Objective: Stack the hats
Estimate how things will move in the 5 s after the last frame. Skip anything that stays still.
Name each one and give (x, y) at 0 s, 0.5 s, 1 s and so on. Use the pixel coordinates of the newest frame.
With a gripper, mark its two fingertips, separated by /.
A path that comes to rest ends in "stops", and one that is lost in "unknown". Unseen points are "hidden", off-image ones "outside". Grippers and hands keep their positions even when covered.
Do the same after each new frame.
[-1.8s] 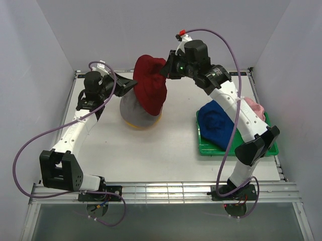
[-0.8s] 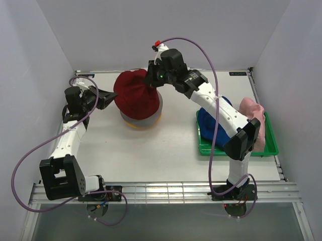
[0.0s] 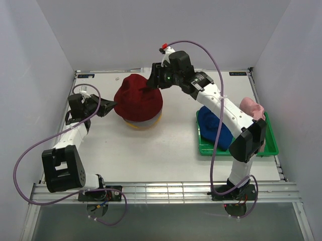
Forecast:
dark red bucket hat: (138, 99) (138, 100) (138, 100) (138, 100) (138, 100) (138, 100) (137, 100) (137, 100) (138, 103) (139, 105) (141, 107)
robot's left gripper: (116, 103)/(116, 103) (116, 105)/(116, 104) (116, 106)/(116, 105) (116, 106)/(116, 106) (116, 107)/(116, 107) (116, 108)/(116, 107) (116, 107)/(116, 107) (116, 108)/(116, 107) (116, 109)/(116, 108) (117, 111)/(118, 111) (120, 115)/(120, 114)
robot's right gripper: (147, 84)/(154, 83) (166, 89)/(172, 91) (161, 94)/(165, 97) (159, 94)/(163, 98) (158, 92)/(161, 96) (157, 91)/(159, 96) (155, 90)/(157, 95) (155, 92)/(156, 92) (158, 98)/(158, 98) stops

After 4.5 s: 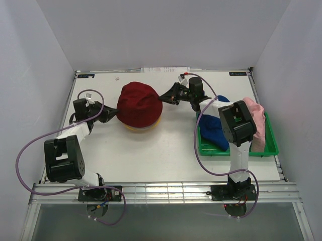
robot's left gripper: (117, 112)/(118, 111) (120, 115)/(120, 114) (119, 120)/(121, 118) (114, 113)/(117, 107) (115, 105)/(118, 98) (116, 102)/(119, 94) stops
robot's right gripper: (159, 99)/(159, 99) (160, 99)/(160, 99) (164, 100)/(165, 101) (164, 96)/(167, 99) (164, 107)/(168, 111) (159, 107)/(163, 112) (156, 108)/(160, 113) (157, 110)/(159, 112) (159, 111)/(159, 111) (160, 102)/(160, 102) (159, 102)/(159, 102)

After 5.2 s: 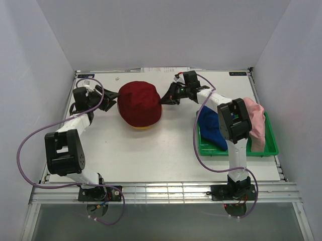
robot's left gripper: (116, 101)/(119, 94) (116, 94)/(119, 89) (119, 95)/(121, 90) (119, 96)/(121, 91) (119, 98)/(122, 94) (120, 96)/(121, 94) (121, 100)/(121, 100) (122, 105)/(122, 105) (119, 108)/(121, 105) (115, 105)/(118, 99) (111, 95)/(115, 90)
robot's right gripper: (159, 103)/(159, 103) (159, 101)/(159, 101) (159, 100)/(159, 100) (159, 100)/(159, 100) (159, 100)/(159, 100) (160, 100)/(160, 100) (160, 102)/(160, 102) (160, 103)/(160, 103) (161, 103)/(161, 103) (164, 101)/(166, 102) (174, 88)/(179, 90)

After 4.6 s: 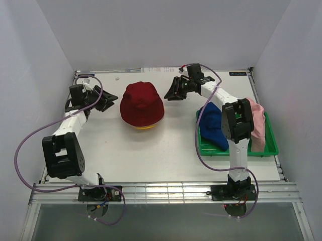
blue bucket hat: (217, 122) (217, 122) (217, 122) (217, 123) (216, 124) (216, 124) (215, 122) (195, 90) (184, 88) (176, 79) (174, 72)
robot's left gripper: (114, 102)/(117, 97) (111, 93)/(115, 88) (118, 92)/(122, 88) (119, 94)/(123, 90) (120, 95)/(124, 92) (120, 97)/(124, 93) (120, 97)/(124, 93) (129, 95)/(133, 92) (143, 89)/(146, 86) (149, 92)/(150, 89) (148, 92)/(148, 87)
robot's right gripper: (164, 98)/(167, 100) (183, 88)/(192, 89) (204, 110)/(216, 110) (196, 117)/(208, 117) (199, 119)/(204, 119) (198, 119)/(204, 119) (202, 116)/(202, 116) (196, 82)/(196, 82) (182, 62)/(182, 62) (177, 54)/(177, 54) (174, 45)/(174, 45)

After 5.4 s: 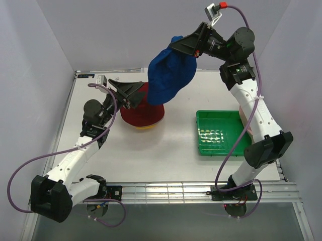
blue bucket hat: (171, 71) (169, 71) (167, 71) (164, 74) (158, 79) (148, 80) (146, 86) (142, 89) (140, 93) (140, 97) (140, 97)
robot's left gripper: (145, 91)/(143, 83) (144, 96)/(140, 85) (148, 97)/(142, 85) (145, 91)/(140, 84) (138, 85)/(138, 85) (131, 85)/(131, 85) (125, 87)/(125, 87) (123, 89)/(123, 89) (120, 94)/(120, 94) (121, 97)/(121, 97) (121, 99)/(121, 98)
robot's right gripper: (169, 44)/(169, 44) (168, 44)/(168, 44) (166, 44)/(166, 44) (164, 49)/(164, 49) (165, 53)/(165, 53) (157, 68)/(157, 68) (152, 69)/(152, 69) (149, 71)/(149, 71) (147, 77)/(147, 77) (146, 80)/(150, 81) (153, 81)/(161, 82)

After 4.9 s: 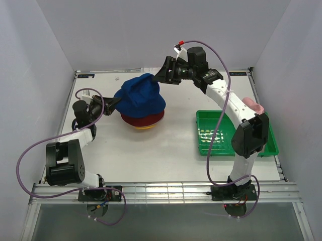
blue bucket hat: (140, 97) (141, 97) (141, 97) (141, 97) (141, 98) (141, 98) (140, 98) (141, 98) (140, 98) (141, 99) (141, 104)
robot's left gripper: (121, 98)/(121, 98) (120, 102)/(120, 99) (119, 103)/(119, 99) (119, 103)/(119, 100) (119, 103)/(119, 102) (119, 103)/(119, 103) (119, 104)/(119, 104) (119, 104)/(119, 104) (119, 105)/(119, 105) (119, 105)/(119, 105) (119, 107)/(119, 107)
robot's right gripper: (152, 79)/(159, 81) (164, 97)/(171, 100) (163, 101)/(169, 105) (161, 98)/(165, 103) (161, 99)/(164, 104) (161, 102)/(161, 103) (160, 100)/(163, 105) (161, 99)/(163, 107) (161, 98)/(161, 101) (161, 102)/(161, 102) (163, 108)/(163, 108)

